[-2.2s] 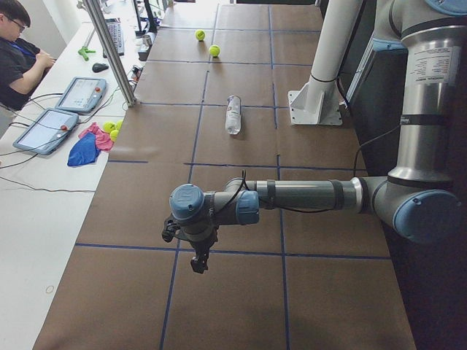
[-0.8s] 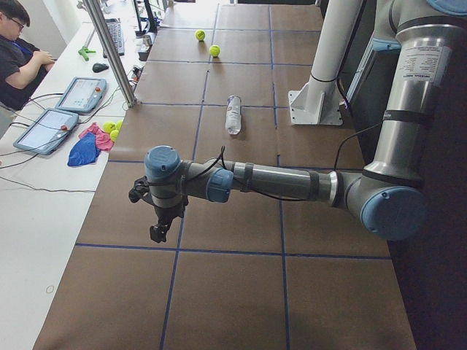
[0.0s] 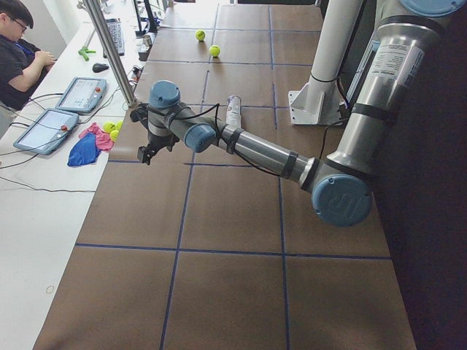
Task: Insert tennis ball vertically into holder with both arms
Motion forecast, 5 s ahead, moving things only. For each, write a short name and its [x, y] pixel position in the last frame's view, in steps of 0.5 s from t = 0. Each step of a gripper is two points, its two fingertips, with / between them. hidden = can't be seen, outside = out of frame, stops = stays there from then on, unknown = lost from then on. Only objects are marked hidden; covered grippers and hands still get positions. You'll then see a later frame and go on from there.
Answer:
clear tennis ball can: [233, 115] [233, 115] [233, 115] [233, 115] [233, 115] [233, 115] [236, 115] [240, 115] stops
robot's left gripper: [148, 165]/[168, 153] [163, 123]/[183, 118] [191, 105]/[209, 103] [212, 95]/[229, 94] [225, 91]/[241, 92] [225, 96]/[241, 97] [230, 100]/[246, 101] [231, 105]/[247, 106] [230, 106]/[245, 106] [231, 111]/[246, 111] [232, 109]/[244, 109]

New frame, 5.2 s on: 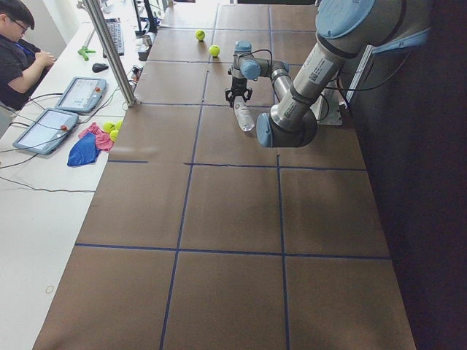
clear tennis ball can: [243, 114] [228, 93] hidden hidden [227, 82] [227, 83] [226, 86] stops
robot's left gripper: [231, 108]/[242, 107] [217, 88]/[228, 86] [207, 60]/[219, 57] [211, 51]/[223, 49] [216, 60]/[229, 58] [218, 73]/[230, 71] [219, 79]/[231, 77] stops
robot's right gripper: [228, 1]/outside [228, 1]/outside [228, 1]/outside [227, 1]/outside [227, 1]/outside [227, 1]/outside [227, 1]/outside [225, 3]/outside [219, 17]/[216, 11] [214, 35]/[211, 28] [214, 48]/[210, 41]

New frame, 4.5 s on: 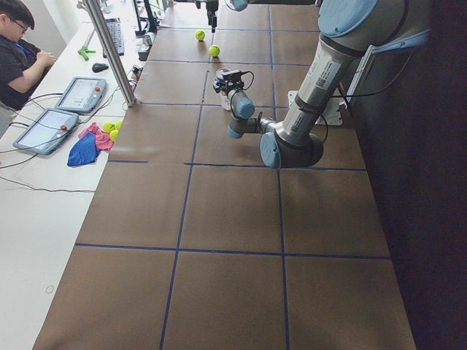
yellow tennis ball: [215, 51] [215, 51] [215, 51] [214, 51] [214, 46] [215, 39] [219, 43] [224, 53] [226, 61] [223, 63] [224, 71]
robot's right gripper: [214, 35]/[211, 28] [214, 48]/[210, 41] [217, 55]/[212, 48] [217, 58]/[214, 52] [211, 53]/[208, 47] [213, 45]/[212, 39] [223, 54]/[224, 49] [228, 65]/[229, 59] [226, 69]/[228, 63] [223, 72]/[224, 65] [223, 72]/[225, 63]

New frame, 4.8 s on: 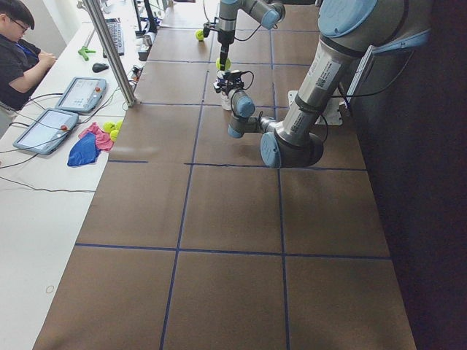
yellow tennis ball: [223, 63] [225, 87] [226, 103] stops
robot's right gripper: [223, 72]/[225, 65] [223, 71]/[225, 62] [217, 62]/[217, 53] [204, 35]/[201, 27] [201, 19]/[196, 12] [201, 26]/[196, 20] [204, 33]/[199, 27] [206, 38]/[200, 32] [205, 40]/[201, 35] [200, 37]/[197, 32] [195, 32]/[193, 28]

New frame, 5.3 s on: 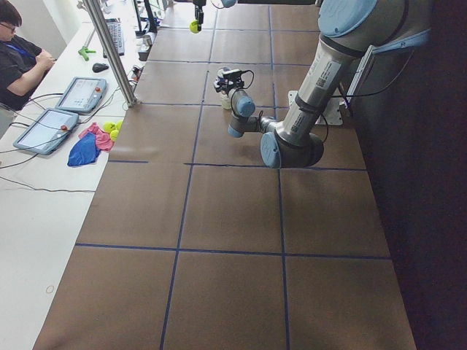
yellow tennis ball: [196, 27] [213, 35] [224, 44] [221, 52] [223, 69] [224, 87] [225, 93] stops
robot's left gripper: [217, 80]/[231, 77] [217, 80]/[230, 77] [217, 80]/[230, 77] [217, 80]/[230, 77] [217, 81]/[230, 78] [217, 81]/[230, 78] [217, 80]/[230, 77] [215, 74]/[231, 71] [213, 63]/[230, 59] [199, 70]/[215, 66] [175, 96]/[192, 92]
robot's right gripper: [200, 33]/[198, 30] [221, 40]/[220, 36] [231, 50]/[230, 45] [226, 60]/[226, 54] [228, 66]/[227, 60] [229, 68]/[228, 58] [229, 67]/[227, 58] [219, 57]/[216, 48] [208, 42]/[204, 32] [203, 25]/[199, 17] [204, 13]/[199, 6]

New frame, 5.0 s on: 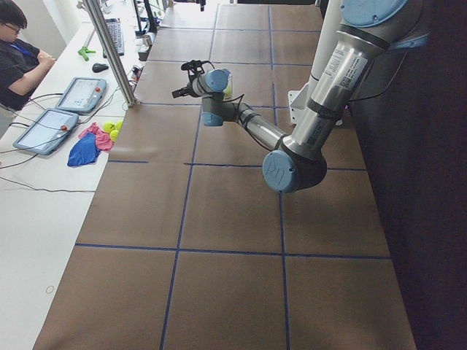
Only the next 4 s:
robot's left gripper: [175, 96]/[192, 92] [154, 121]/[171, 114] [148, 145]/[166, 136] [151, 178]/[164, 159] [176, 229]/[186, 205] [197, 248]/[204, 223] [199, 250]/[205, 225] stops
robot's right gripper: [204, 13]/[199, 6] [220, 6]/[217, 1] [231, 5]/outside [234, 4]/outside [234, 4]/outside [234, 4]/outside [236, 4]/outside stops

